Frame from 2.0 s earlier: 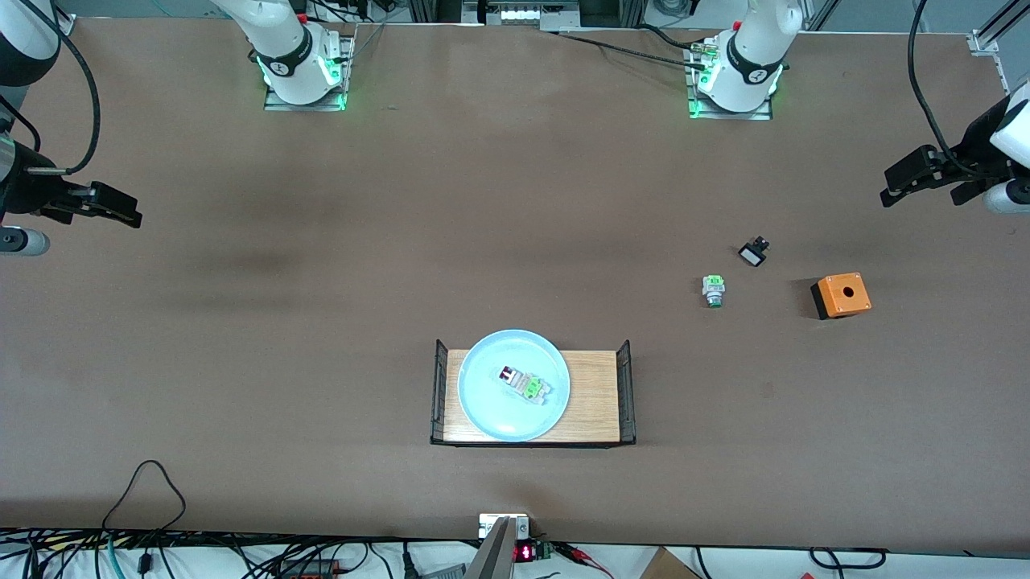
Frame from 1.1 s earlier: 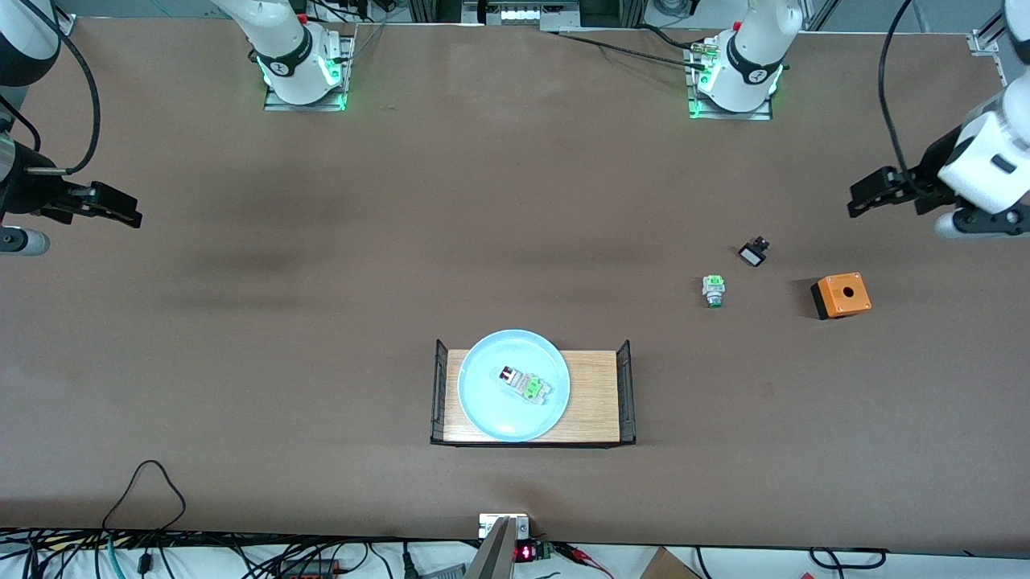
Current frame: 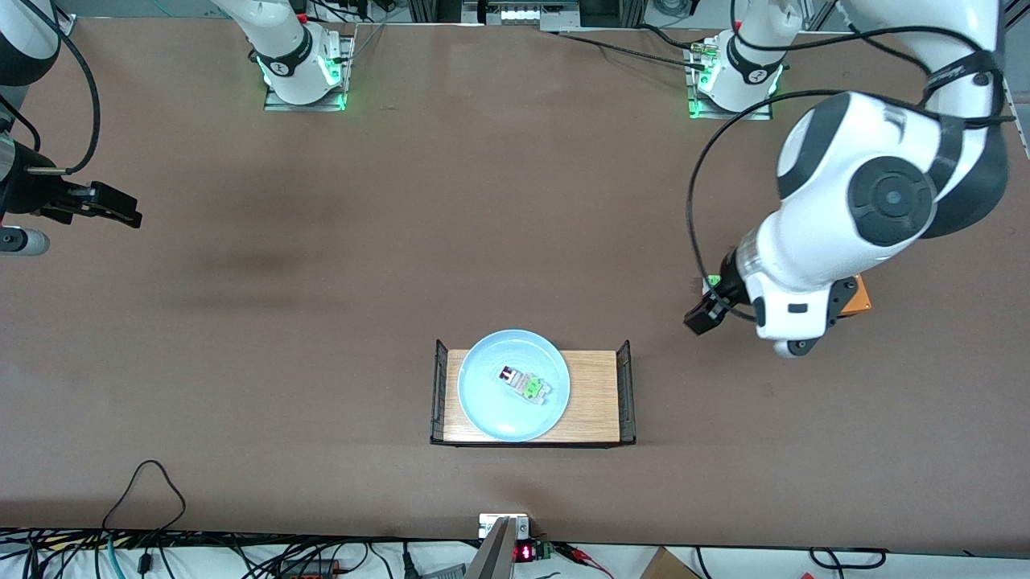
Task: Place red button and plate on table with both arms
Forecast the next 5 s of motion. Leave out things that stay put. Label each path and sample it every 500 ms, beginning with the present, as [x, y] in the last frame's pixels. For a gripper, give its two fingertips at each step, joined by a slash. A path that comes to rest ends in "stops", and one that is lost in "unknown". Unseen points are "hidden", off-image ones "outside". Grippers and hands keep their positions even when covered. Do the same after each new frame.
red button switch with white and green body: [525, 384] [525, 384] [525, 384] [525, 384] [525, 384] [525, 384] [526, 384] [529, 383] [533, 381] [544, 373] [591, 374]
robot's left gripper: [689, 320]/[724, 278] [630, 369]/[650, 319] [565, 390]/[581, 342] [533, 390]/[557, 349] [518, 391]/[549, 356] [512, 394]/[546, 362] [512, 393]/[543, 365] [518, 390]/[536, 373] [518, 390]/[535, 375] [528, 384]/[545, 367] [561, 376]/[579, 358]

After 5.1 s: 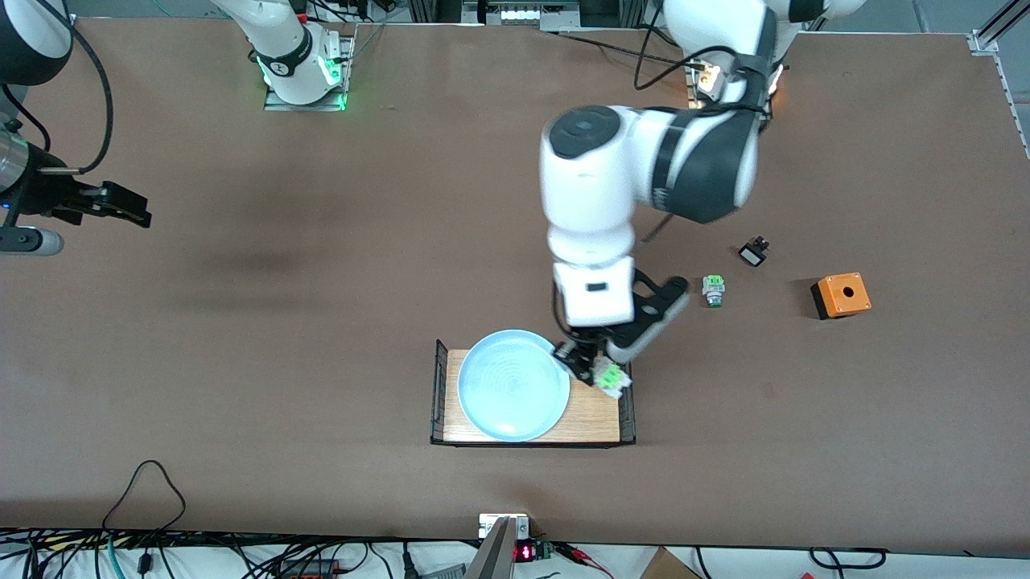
red button switch with white and green body: [603, 375] [693, 380] [760, 371] [789, 367] [785, 365] [776, 363] stops
robot's left gripper: [583, 381]/[602, 362] [678, 386]/[698, 370] [753, 369]/[775, 359] [778, 371]/[799, 366] [773, 365]/[792, 362] [765, 364]/[782, 363] [765, 363]/[783, 364] [763, 363]/[785, 364] [766, 367]/[801, 369] [789, 377]/[827, 376] [813, 387]/[855, 380]
robot's right gripper: [82, 219]/[145, 222] [158, 216]/[214, 230] [272, 215]/[320, 238] [372, 237]/[412, 267] [427, 265]/[461, 295] [463, 286]/[492, 317] [456, 313]/[482, 344] [456, 327]/[479, 358] [462, 334]/[479, 359] [468, 341]/[477, 354] [475, 346]/[476, 348]

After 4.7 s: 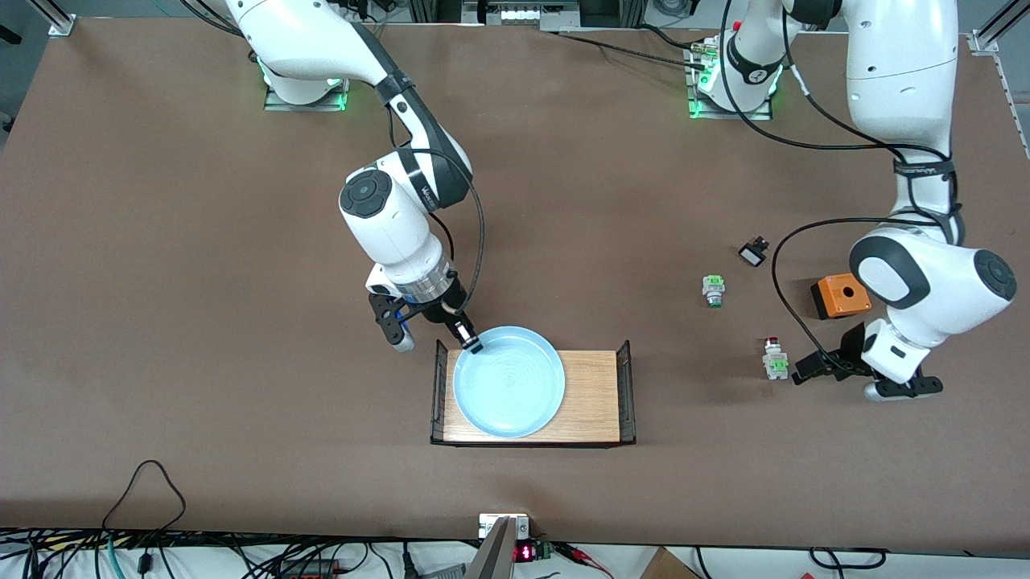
light blue plate: [509, 381] [504, 386] [512, 384] [494, 366] [467, 349] [413, 332] [355, 316] [313, 303] [278, 291] [280, 283] [282, 271]
robot's left gripper: [796, 382]/[834, 379] [834, 384]/[878, 375] [866, 365]/[918, 358] [897, 321]/[957, 319] [911, 254]/[979, 255] [884, 185]/[953, 187] [876, 186]/[940, 187] [882, 202]/[945, 201] [886, 201]/[951, 201] [887, 201]/[953, 201] [898, 203]/[966, 203]
robot's right gripper: [472, 344]/[477, 351] [477, 346]/[477, 347] [484, 344]/[485, 345] [480, 319]/[480, 320] [436, 305]/[437, 306] [368, 297]/[369, 298] [293, 296]/[294, 297] [243, 286]/[244, 287] [231, 278]/[232, 278] [238, 274]/[239, 274] [243, 263]/[244, 263]

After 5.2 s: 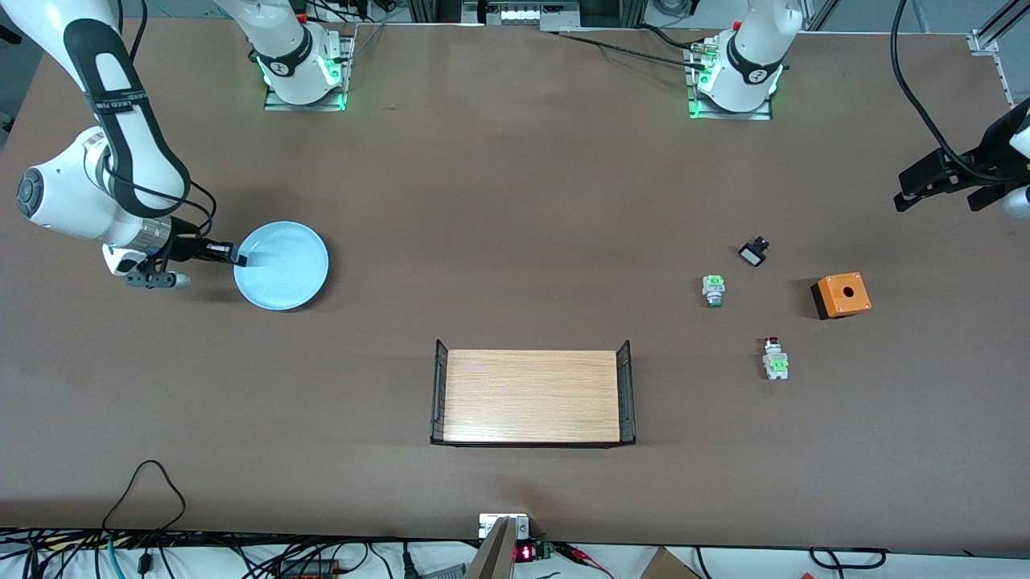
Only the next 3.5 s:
robot's right gripper: [241, 261]/[242, 261] [237, 262]/[247, 263] [222, 272]/[254, 275] [194, 272]/[236, 276] [130, 254]/[185, 259] [83, 236]/[144, 243] [58, 233]/[121, 236] [66, 215]/[128, 221]

